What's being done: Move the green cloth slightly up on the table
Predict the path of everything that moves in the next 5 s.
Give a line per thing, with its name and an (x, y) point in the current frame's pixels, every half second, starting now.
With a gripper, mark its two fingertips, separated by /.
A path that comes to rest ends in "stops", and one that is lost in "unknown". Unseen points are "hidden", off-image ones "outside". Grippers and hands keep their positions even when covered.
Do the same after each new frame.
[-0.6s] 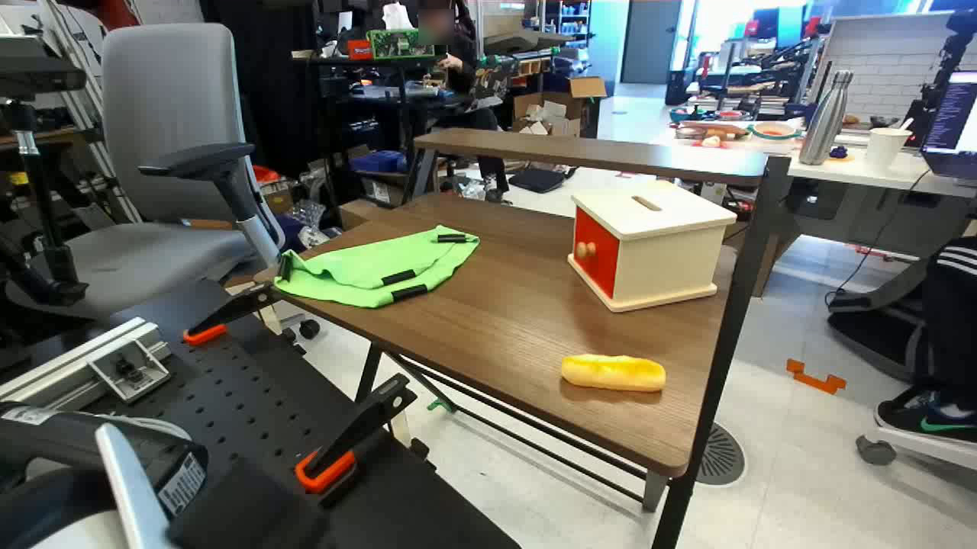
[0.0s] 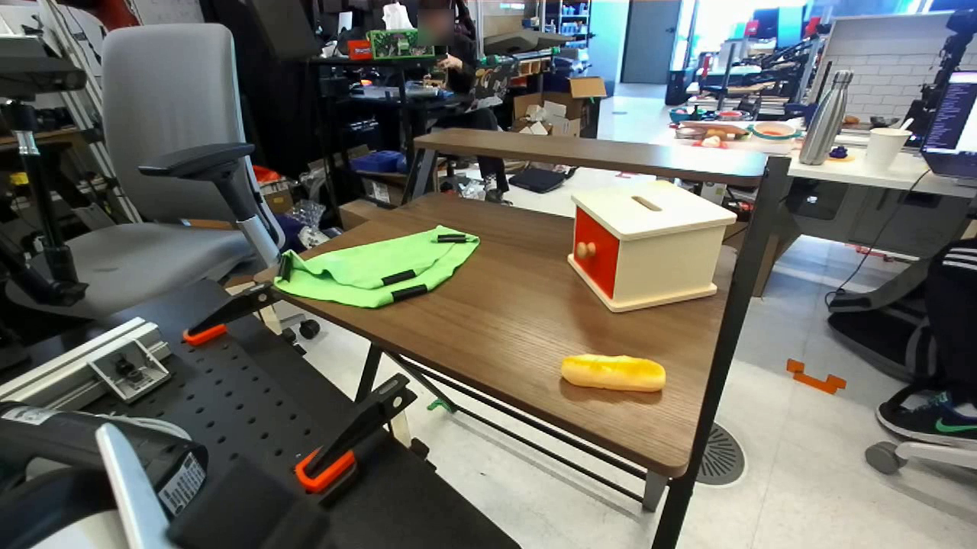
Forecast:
green cloth: (379, 267) (379, 267) (379, 267) (381, 266) (383, 266) (386, 265) (414, 259) (445, 254) (465, 251) (483, 245) (486, 244)
gripper: outside/(303, 53) (379, 123)/(300, 134) (362, 206)/(296, 208) (383, 240)/(327, 242) (402, 257)/(352, 258) (412, 265)/(363, 267) (442, 255)/(394, 256) (495, 250)/(448, 247) (515, 249)/(469, 244) (533, 244)/(488, 239) (536, 242)/(491, 237)

